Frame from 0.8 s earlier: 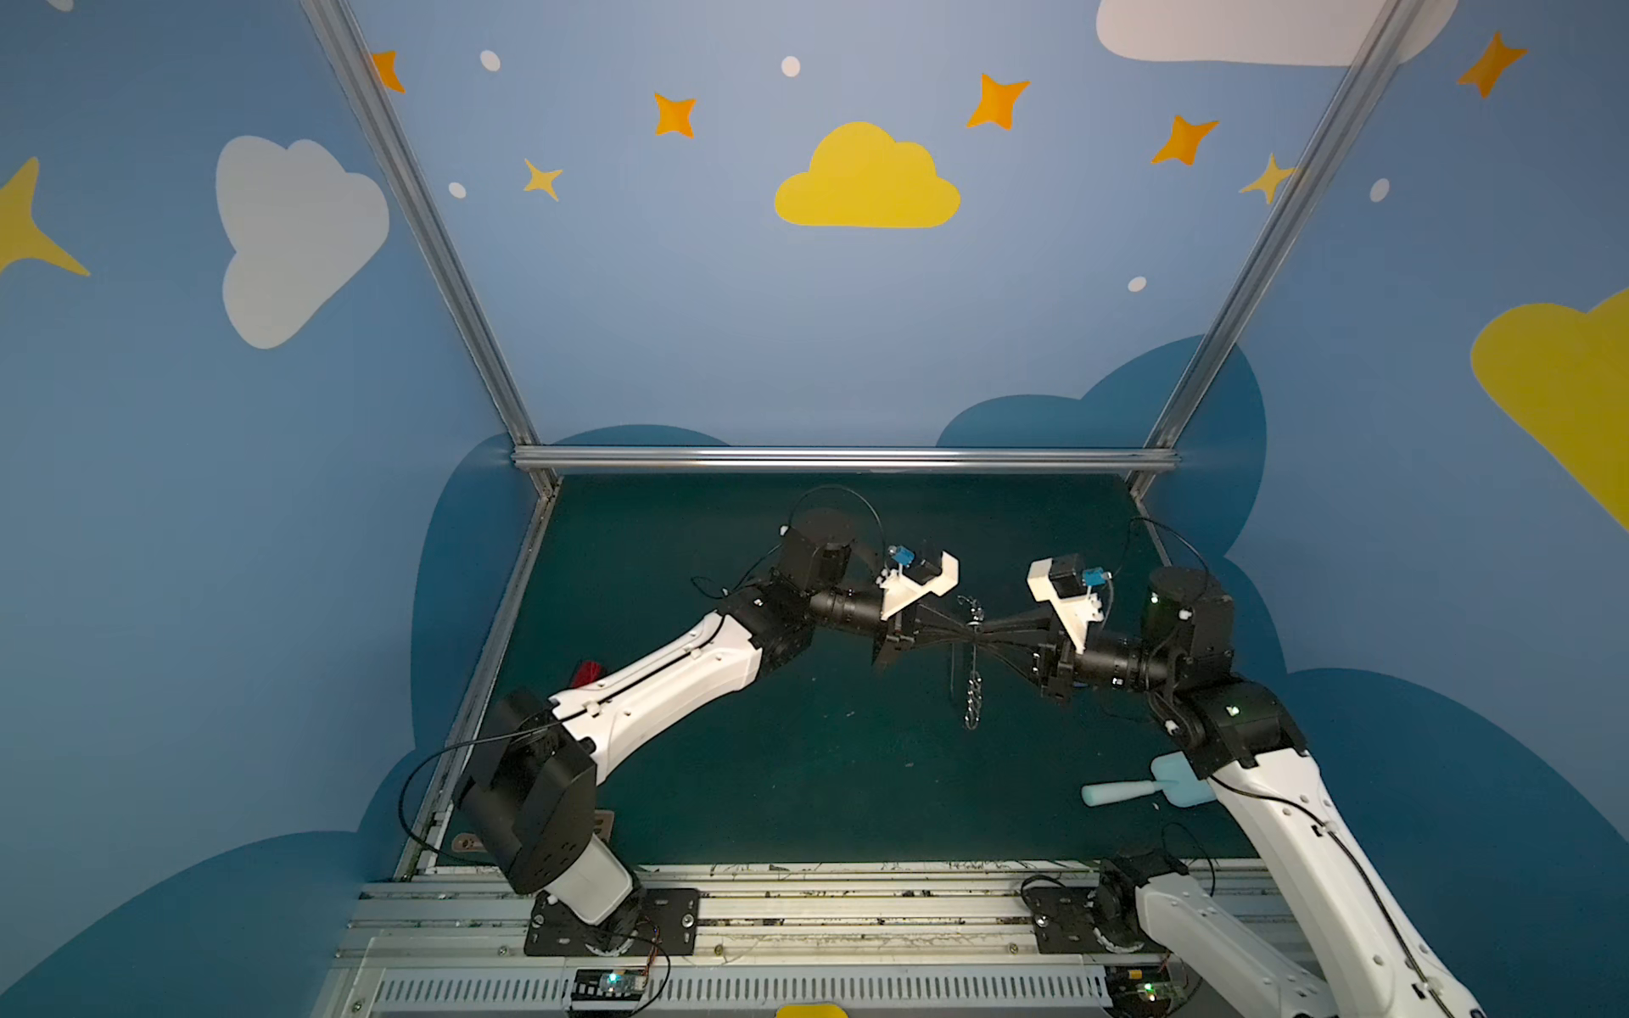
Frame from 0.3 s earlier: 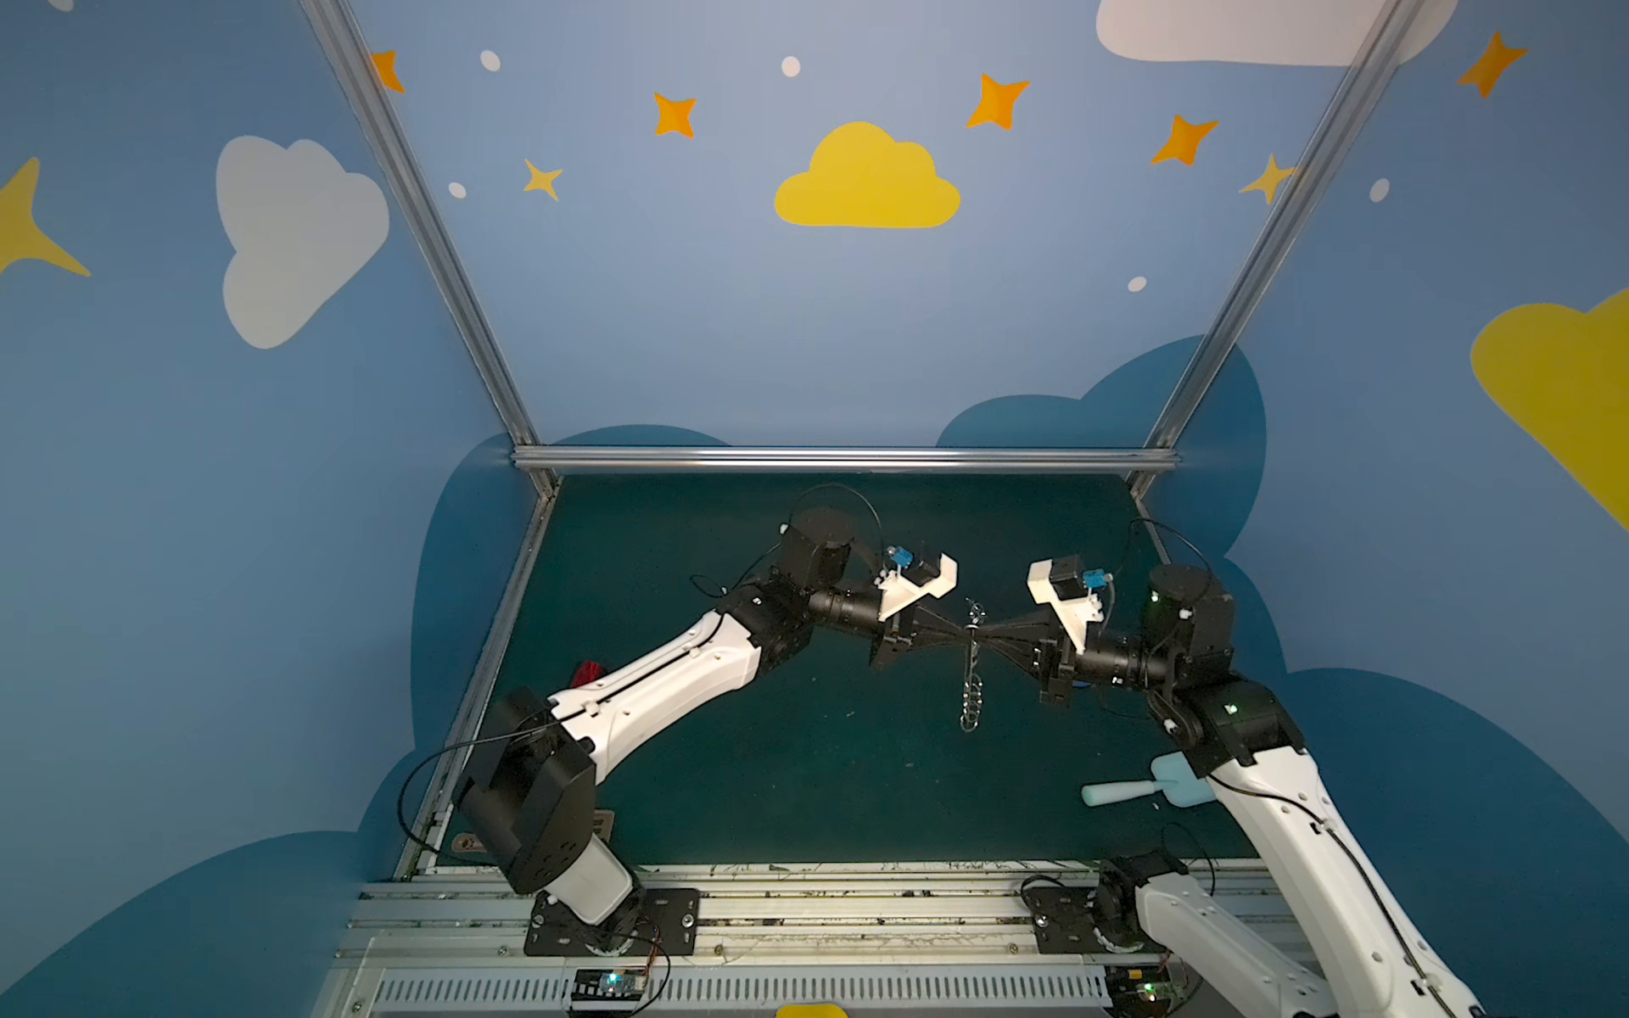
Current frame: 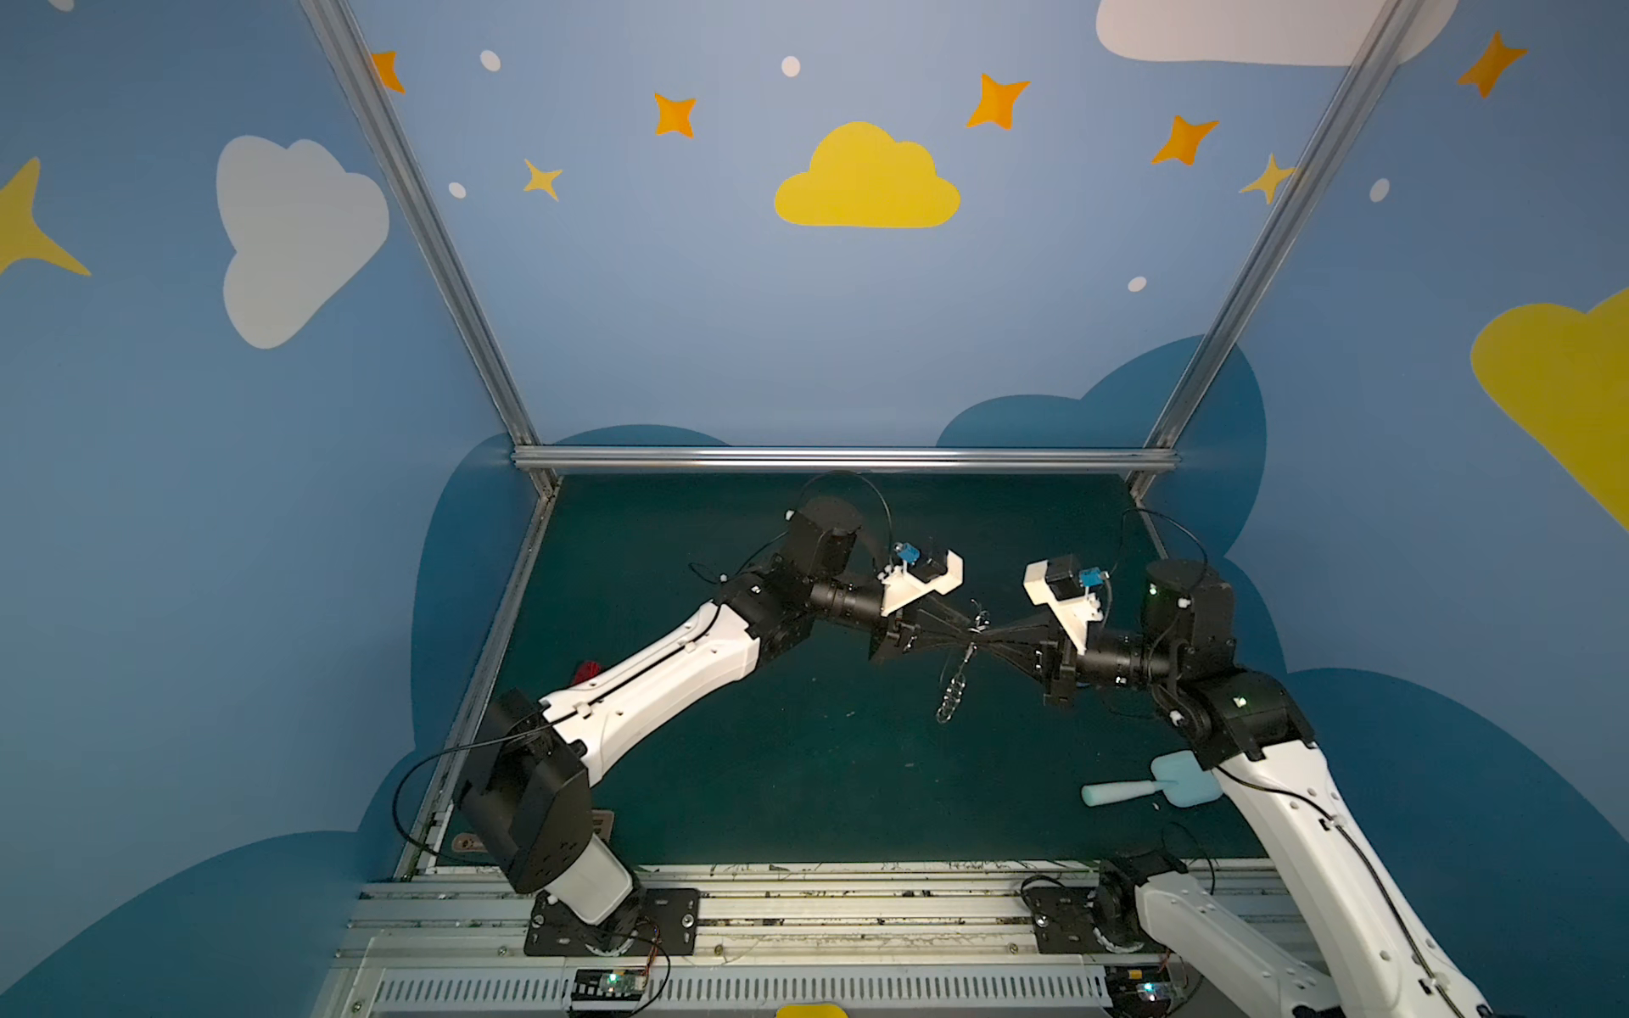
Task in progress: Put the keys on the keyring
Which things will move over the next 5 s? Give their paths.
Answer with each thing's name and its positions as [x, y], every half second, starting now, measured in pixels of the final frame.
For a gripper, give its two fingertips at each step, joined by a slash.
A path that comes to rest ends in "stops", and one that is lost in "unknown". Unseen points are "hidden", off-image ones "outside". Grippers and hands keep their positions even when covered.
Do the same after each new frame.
grey plate with keyrings: [962, 664] [959, 673] [960, 682] [963, 691] [970, 684] [976, 669] [981, 643] [979, 629] [979, 643] [969, 655] [955, 662]

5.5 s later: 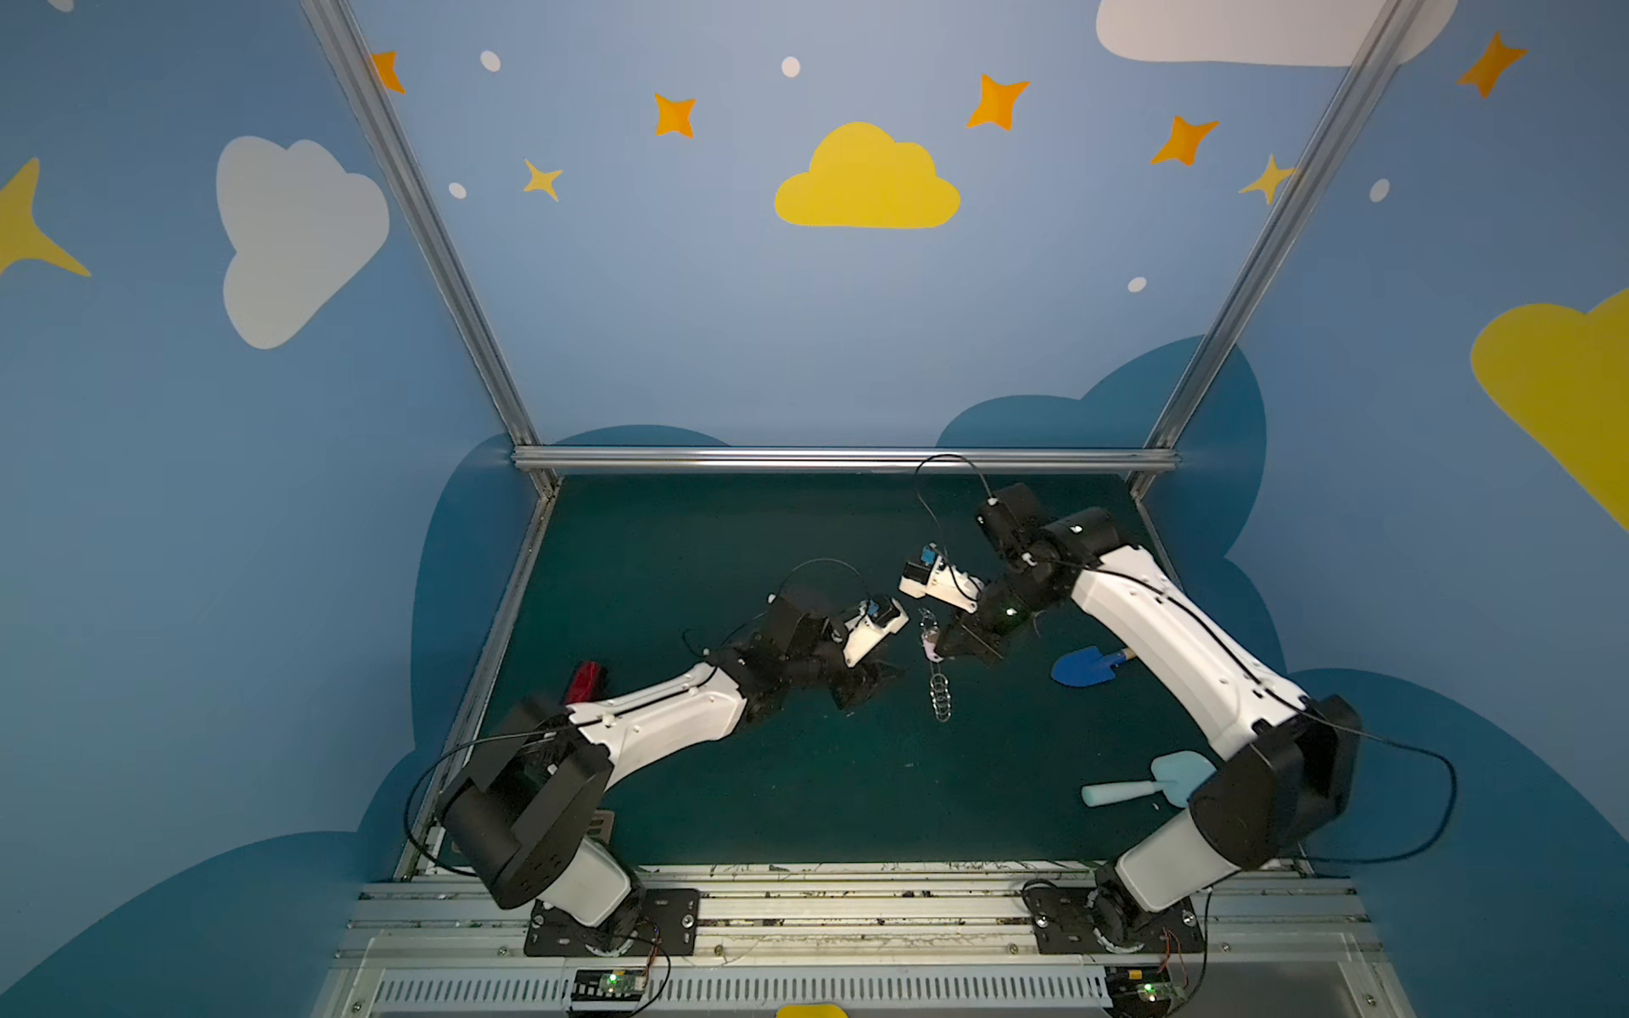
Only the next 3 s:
grey plate with keyrings: [934, 667] [827, 669] [876, 674] stops
key with pink tag: [932, 646] [848, 659] [904, 652] [910, 647] stops
left gripper: [906, 669]/[899, 680] [786, 657]/[781, 672] [807, 649]/[802, 664] [822, 643]/[817, 660] [788, 630]/[785, 650] [721, 620]/[722, 642] [697, 634]/[700, 654]
right gripper: [934, 641]/[939, 652] [848, 657]/[855, 664] [899, 652]/[909, 657] [907, 645]/[917, 650] [928, 625]/[944, 638] [977, 618]/[993, 644] [1016, 649]/[1023, 674]

